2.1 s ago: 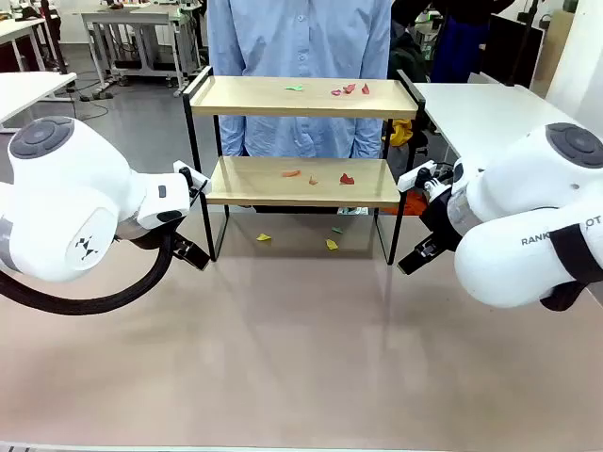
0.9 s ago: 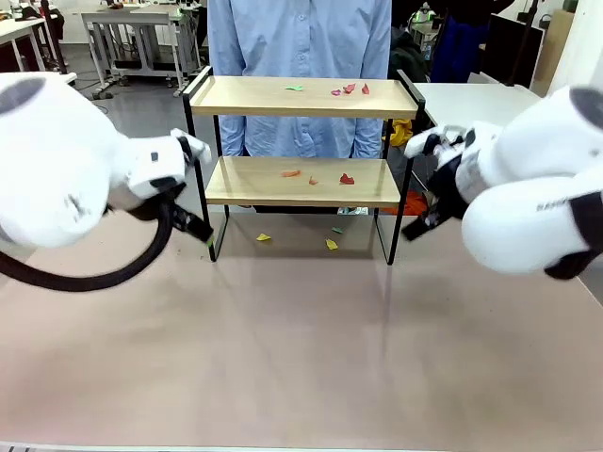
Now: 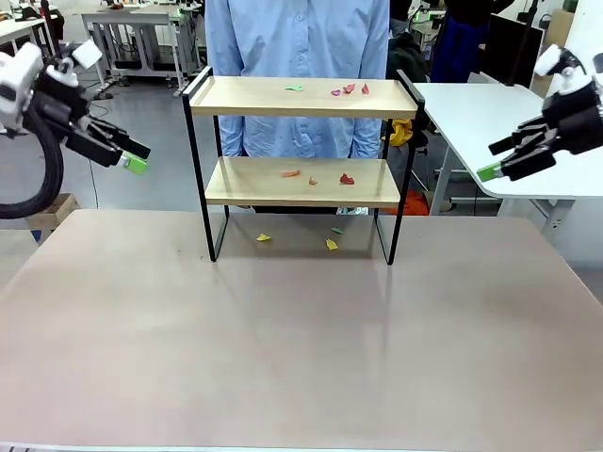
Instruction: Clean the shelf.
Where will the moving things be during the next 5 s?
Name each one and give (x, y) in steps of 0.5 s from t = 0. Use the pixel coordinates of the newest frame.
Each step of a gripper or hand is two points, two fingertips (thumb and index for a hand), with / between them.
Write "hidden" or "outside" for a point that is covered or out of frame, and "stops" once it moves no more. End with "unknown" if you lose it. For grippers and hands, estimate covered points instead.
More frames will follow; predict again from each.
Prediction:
turquoise microfiber duster: hidden hidden hidden hidden hidden hidden hidden hidden (440, 101) (448, 96) (457, 91)
hand on the right: outside outside outside outside outside outside outside outside (445, 97)/(442, 122) (457, 95)/(451, 121) (469, 93)/(460, 120)
robot's right gripper: (488, 155)/(477, 177) (488, 160)/(479, 180) (493, 155)/(484, 173) (495, 145)/(498, 163) (494, 160)/(504, 181) (501, 155)/(513, 175) stops

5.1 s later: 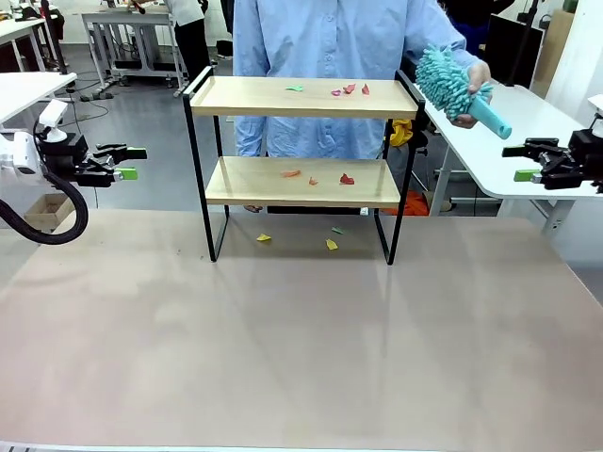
turquoise microfiber duster: (459, 90) (453, 90) (448, 90) (447, 89) stops
hand on the right: (471, 92)/(462, 120) (467, 92)/(457, 119) (463, 92)/(452, 119) (462, 92)/(451, 119) (462, 92)/(451, 119) (460, 93)/(450, 120) (460, 93)/(449, 120) (462, 92)/(451, 119) (464, 90)/(454, 114) (461, 82)/(465, 97) (437, 102)/(449, 111)
robot's right gripper: (502, 155)/(514, 175) (553, 118)/(553, 134) (555, 74)/(536, 85) (538, 80)/(512, 92) (543, 76)/(517, 87) (512, 96)/(480, 104) (501, 116)/(468, 123) (484, 127)/(473, 129) (479, 127)/(475, 127) stops

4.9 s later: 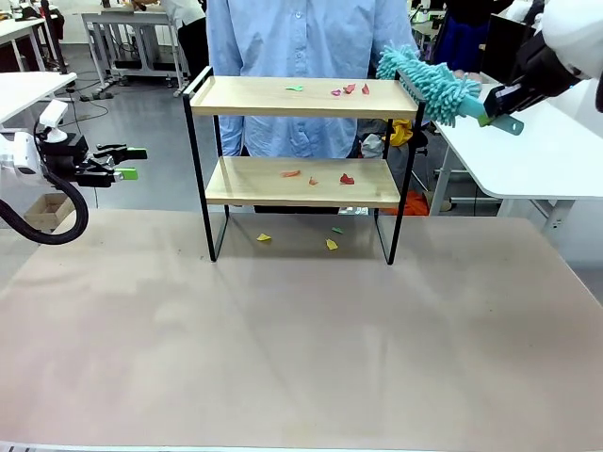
turquoise microfiber duster: (443, 90) (443, 94) (460, 107) (490, 156) (504, 234) (496, 275) (474, 292) (452, 308) (443, 315) stops
hand on the left: outside outside outside outside outside outside outside (288, 149)/(283, 157) (301, 151)/(298, 159) (322, 154)/(324, 161) (343, 157)/(350, 164)
hand on the right: (458, 75)/(474, 83) (396, 155)/(400, 167) outside outside outside outside outside outside outside outside outside
robot's right gripper: (483, 126)/(478, 126) (482, 129)/(477, 130) (484, 130)/(480, 131) (573, 170)/(569, 172) outside (571, 265)/(575, 269) (541, 281)/(544, 285) stops

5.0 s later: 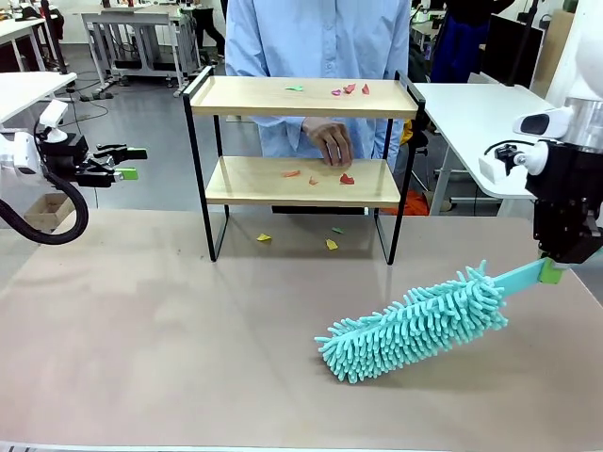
turquoise microfiber duster: (443, 315) (411, 288) (354, 239) (301, 191) (290, 184) (275, 171) (249, 157) (236, 164) (230, 169) (246, 171) (286, 176)
hand on the left: (343, 157)/(350, 164) (342, 155)/(347, 162) (314, 155)/(314, 164) (272, 156)/(266, 168) outside outside outside outside outside outside outside
robot's right gripper: (542, 280)/(546, 284) (534, 278)/(538, 282) (443, 243)/(442, 245) (349, 210)/(343, 210) (341, 212)/(334, 212) (301, 197)/(293, 197) (259, 180)/(252, 178) (232, 198)/(225, 197) (225, 207)/(218, 205) (229, 206)/(222, 205) (282, 217)/(275, 215)

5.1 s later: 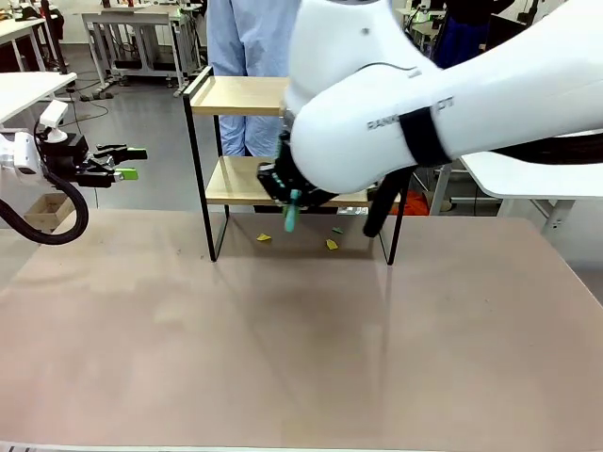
turquoise microfiber duster: (294, 177) (364, 177) (390, 174) (362, 185) (334, 196) (329, 220) (426, 284) (477, 305) (490, 311) stops
robot's right gripper: (295, 217)/(289, 216) (368, 223)/(362, 221) (399, 219)/(393, 217) (391, 220)/(384, 218) (357, 220)/(351, 219) (388, 250)/(384, 250) (516, 300)/(514, 303) (599, 320)/(598, 324) stops

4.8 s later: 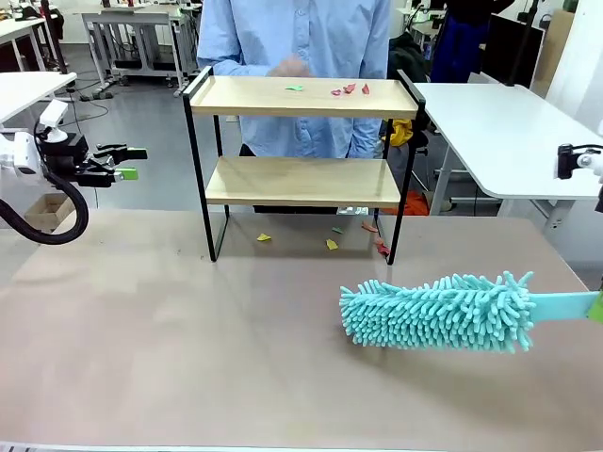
turquoise microfiber duster: (490, 310) (490, 310) (490, 310) (490, 310) (437, 243) (336, 149) (276, 84) (266, 80) (252, 55) (231, 60) (210, 73)
hand on the left: (305, 77)/(310, 83) (333, 73)/(338, 82) (333, 75)/(338, 82) (333, 75)/(339, 82) (327, 65)/(333, 70) outside outside outside outside outside outside
robot's right gripper: (599, 319)/(598, 323) (599, 319)/(598, 323) (599, 319)/(598, 323) (599, 319)/(598, 323) (567, 267)/(566, 271) (396, 185)/(387, 184) (300, 115)/(289, 110) (298, 127)/(287, 122) (271, 83)/(260, 79) (231, 85)/(222, 82) (202, 101)/(194, 98)

